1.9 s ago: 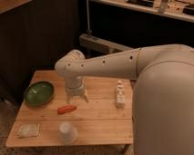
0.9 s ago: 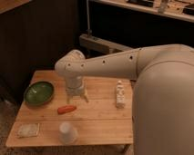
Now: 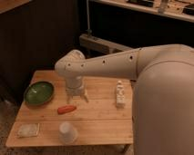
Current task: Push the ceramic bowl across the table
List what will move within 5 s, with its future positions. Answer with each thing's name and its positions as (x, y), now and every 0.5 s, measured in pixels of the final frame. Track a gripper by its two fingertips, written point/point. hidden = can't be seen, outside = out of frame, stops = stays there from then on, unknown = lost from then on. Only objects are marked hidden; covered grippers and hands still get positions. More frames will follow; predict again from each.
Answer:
robot's right gripper: (69, 101)/(87, 99) (69, 101)/(87, 99) (69, 101)/(87, 100) (69, 101)/(87, 99) (69, 99)/(88, 97) (69, 97)/(88, 94) (70, 91)/(88, 88) (71, 81)/(88, 78) (62, 71)/(80, 68) (59, 70)/(76, 66) (55, 72)/(71, 68)

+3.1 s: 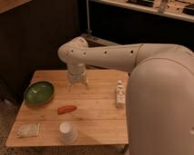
robot's right gripper: (70, 90)/(88, 87) (70, 79)/(87, 76) (62, 71)/(79, 67) (59, 71)/(76, 67) (55, 73)/(72, 69) (53, 75)/(70, 70) (53, 76)/(70, 72) (54, 77)/(70, 73) (53, 79)/(70, 74) (53, 80)/(70, 75) (52, 81)/(68, 76)

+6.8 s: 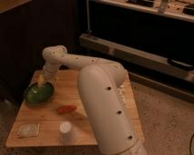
green ceramic bowl: (39, 93) (39, 93) (39, 93) (39, 93) (39, 93) (39, 93) (39, 93) (40, 93) (41, 93) (44, 95) (47, 96)
robot's right gripper: (39, 86)/(54, 82) (36, 90)/(51, 86) (34, 95)/(49, 91) (34, 97)/(49, 93) (34, 98)/(48, 93) (35, 98)/(47, 93) (41, 97)/(44, 96) (46, 98)/(47, 97) (46, 99)/(47, 98) (47, 101)/(48, 100) (52, 102)/(53, 102)

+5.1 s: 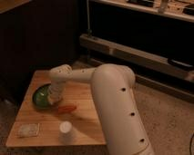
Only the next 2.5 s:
green ceramic bowl: (47, 96) (49, 97) (51, 98) (52, 98) (53, 99) (54, 100)
robot's right gripper: (51, 103)/(52, 102) (54, 103)/(55, 103) (55, 104)/(56, 103) (56, 105)/(58, 104) (58, 105)/(59, 105) (60, 106)/(61, 106)

